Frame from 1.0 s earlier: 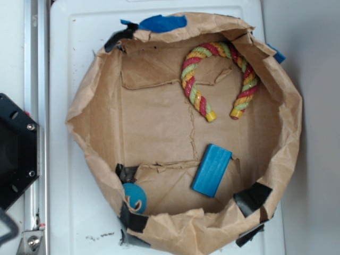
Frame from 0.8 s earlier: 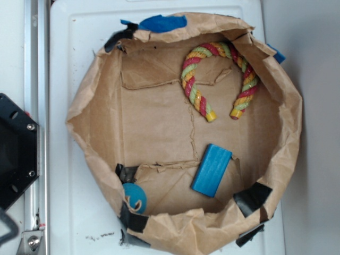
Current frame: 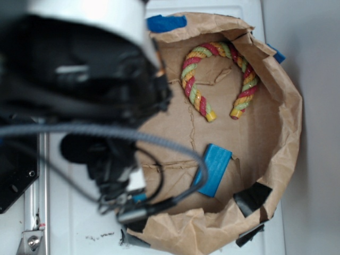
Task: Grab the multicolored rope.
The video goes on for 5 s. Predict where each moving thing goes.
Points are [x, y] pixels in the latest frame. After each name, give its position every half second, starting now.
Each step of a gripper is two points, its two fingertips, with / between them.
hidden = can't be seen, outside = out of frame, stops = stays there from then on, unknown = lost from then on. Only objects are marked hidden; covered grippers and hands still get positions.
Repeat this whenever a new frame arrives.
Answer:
robot's right gripper: [112, 106]/[122, 186] [164, 102]/[185, 171] [175, 98]/[197, 163] [175, 98]/[198, 163] [204, 102]/[222, 155] [192, 93]/[212, 140] [191, 76]/[212, 121] [198, 69]/[228, 108] [193, 65]/[224, 101] [198, 64]/[231, 96] [201, 68]/[231, 102]

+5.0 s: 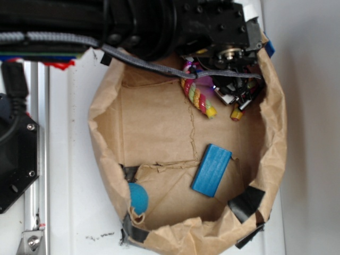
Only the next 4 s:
multicolored twisted rope: [218, 77] [217, 76] [218, 78] [218, 80] [219, 80] [221, 81] [220, 84] [219, 103] [223, 152]
robot's right gripper: [201, 68]/[231, 102] [189, 73]/[218, 108] [180, 78]/[212, 111] [191, 80]/[223, 110] [195, 77]/[226, 107] [200, 82]/[222, 105] [200, 88]/[215, 105] [194, 101]/[204, 121] [216, 149]/[219, 176]

